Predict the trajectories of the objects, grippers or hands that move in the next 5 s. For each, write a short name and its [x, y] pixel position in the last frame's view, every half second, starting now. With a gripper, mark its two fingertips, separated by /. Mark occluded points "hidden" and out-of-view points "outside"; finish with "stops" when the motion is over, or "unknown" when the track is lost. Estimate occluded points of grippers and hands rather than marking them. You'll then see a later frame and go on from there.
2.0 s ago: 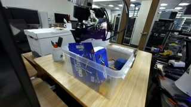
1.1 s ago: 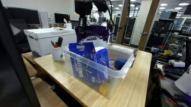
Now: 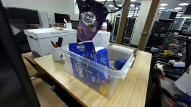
purple Mini Eggs bag: [90, 19] [93, 14] [98, 10] [100, 12] [102, 17] [103, 13] [111, 15] [110, 20] [110, 26] [109, 29] [109, 31]
gripper: [84, 9]/[84, 9] outside outside outside [96, 2]/[96, 3] [100, 3]/[99, 4] [104, 6]/[104, 6] [104, 10]/[104, 10] [104, 16]/[104, 17] [103, 22]/[103, 22] [102, 23]/[102, 23]

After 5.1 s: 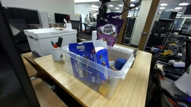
purple Mini Eggs bag: [109, 31] [104, 31] [103, 37] [103, 42] [102, 44] [102, 47] stops
gripper: [102, 23]/[102, 23] [98, 19]/[98, 20] [98, 29]/[98, 29] [99, 37]/[98, 38] [94, 21]/[92, 22] [94, 15]/[90, 16] [103, 33]/[98, 38] [103, 40]/[96, 45] [104, 47]/[96, 54] [102, 50]/[96, 54] [100, 53]/[98, 55]

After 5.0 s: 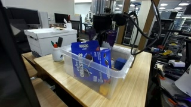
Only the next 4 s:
gripper: [100, 53]/[98, 55] [99, 53]/[99, 54] [91, 28]/[90, 28] [99, 15]/[99, 16] outside outside outside stops

